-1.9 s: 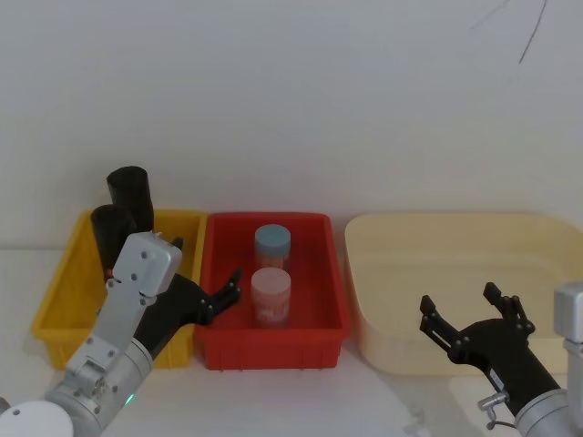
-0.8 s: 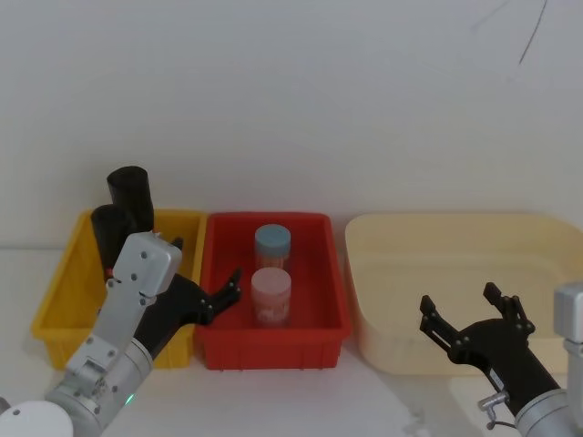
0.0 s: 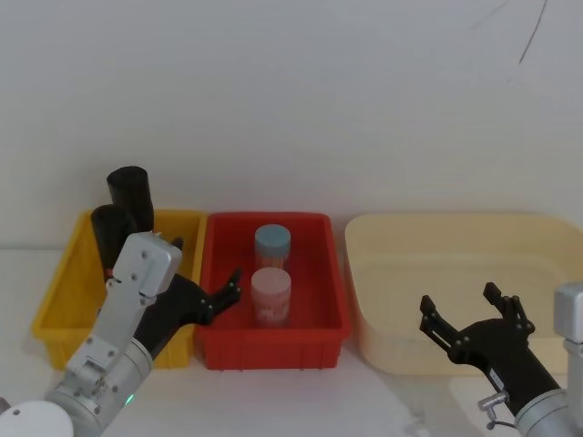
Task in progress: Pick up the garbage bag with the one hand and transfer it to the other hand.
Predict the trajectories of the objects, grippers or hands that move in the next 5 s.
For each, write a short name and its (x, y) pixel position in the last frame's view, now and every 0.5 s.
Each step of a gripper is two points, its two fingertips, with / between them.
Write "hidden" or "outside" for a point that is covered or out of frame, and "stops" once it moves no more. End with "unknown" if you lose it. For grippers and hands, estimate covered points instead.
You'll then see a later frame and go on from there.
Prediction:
robot's right gripper: (425, 299)/(485, 285) (424, 301)/(485, 287) (420, 325)/(480, 307) (388, 336)/(446, 306) (337, 342)/(388, 299) (296, 326)/(342, 281) (262, 310)/(306, 266) (250, 297)/(294, 257) (247, 295)/(290, 255) (247, 297)/(288, 257) (252, 294)/(284, 263)

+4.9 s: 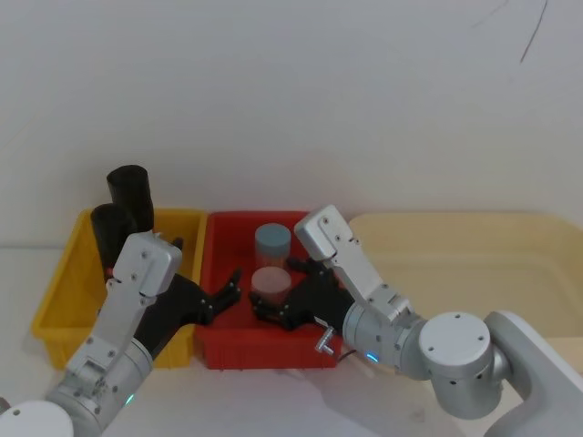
pink-lidded toothpick jar: (271, 297) (272, 295) (296, 264) (327, 246) (388, 282) (413, 300) stops
robot's left gripper: (184, 239)/(240, 271) (184, 239)/(240, 271) (184, 239)/(240, 271) (184, 239)/(240, 271) (184, 239)/(240, 271) (184, 239)/(240, 271) (184, 239)/(240, 271) (182, 238)/(238, 269) (152, 223)/(212, 249) (131, 231)/(192, 256) (88, 253)/(153, 276)
robot's right gripper: (250, 296)/(286, 261) (254, 292)/(282, 265) (261, 274)/(290, 247) (317, 218)/(352, 196) (389, 231)/(427, 213) (406, 257)/(460, 232) (413, 262)/(467, 237) (419, 252)/(474, 228) (421, 249)/(476, 226) stops

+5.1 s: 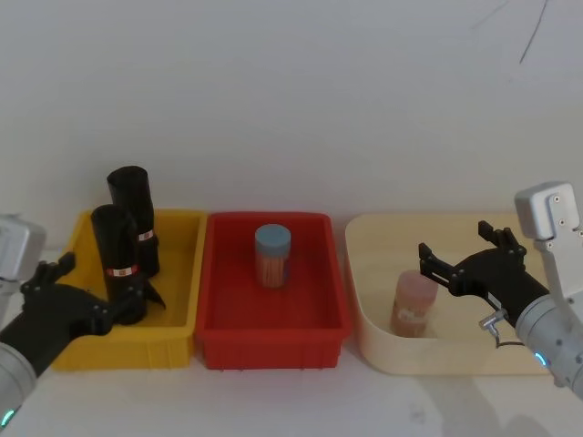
black garbage bag roll: (121, 264) (121, 264) (121, 264) (121, 264) (121, 264) (128, 264) (134, 264) (137, 247) (171, 224) (205, 201) (240, 178)
robot's left gripper: (76, 254)/(142, 276) (29, 255)/(96, 272) (33, 252)/(96, 268) (73, 251)/(127, 268) (106, 246)/(155, 266) (128, 242)/(163, 258) (137, 243)/(160, 254) (142, 227)/(163, 238) (140, 187)/(162, 198) (178, 173)/(199, 184) (246, 160)/(264, 171)

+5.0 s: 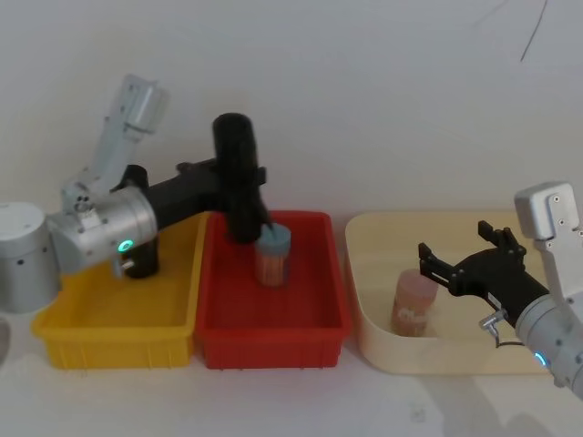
black garbage bag roll: (240, 178) (293, 165) (339, 154) (346, 156) (349, 156) stops
robot's left gripper: (246, 160)/(264, 171) (324, 131)/(342, 143) (350, 137)/(367, 150) (356, 138)/(374, 152) (358, 139)/(376, 153) (359, 139)/(376, 153) (359, 139)/(376, 153) (359, 139)/(376, 153) (359, 139)/(376, 153) (357, 137)/(380, 155) (349, 131)/(387, 162)
robot's right gripper: (421, 248)/(477, 225) (421, 248)/(477, 225) (421, 247)/(477, 224) (398, 231)/(453, 207) (366, 222)/(418, 196) (345, 214)/(395, 187) (322, 206)/(369, 177) (308, 195)/(354, 168) (312, 185)/(340, 168) (311, 183)/(337, 168) (316, 184)/(343, 169)

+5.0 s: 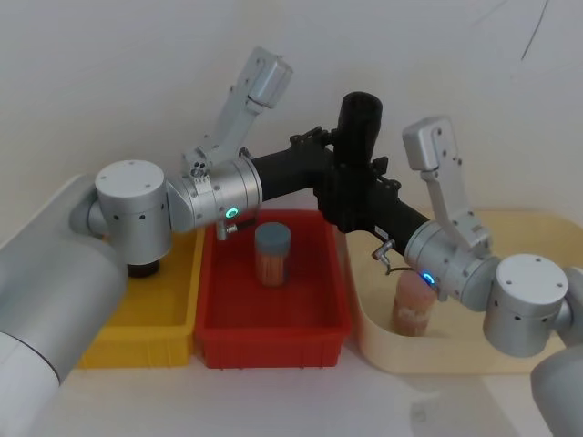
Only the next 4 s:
black garbage bag roll: (351, 158) (400, 164) (439, 184) (463, 227) (476, 244) stops
robot's right gripper: (316, 184)/(343, 169) (362, 187)/(389, 174) (416, 193)/(444, 181) (442, 215)/(473, 203) (442, 228)/(492, 209) (444, 231)/(494, 211) (474, 240)/(529, 223) (501, 248)/(559, 234) (509, 252)/(569, 237)

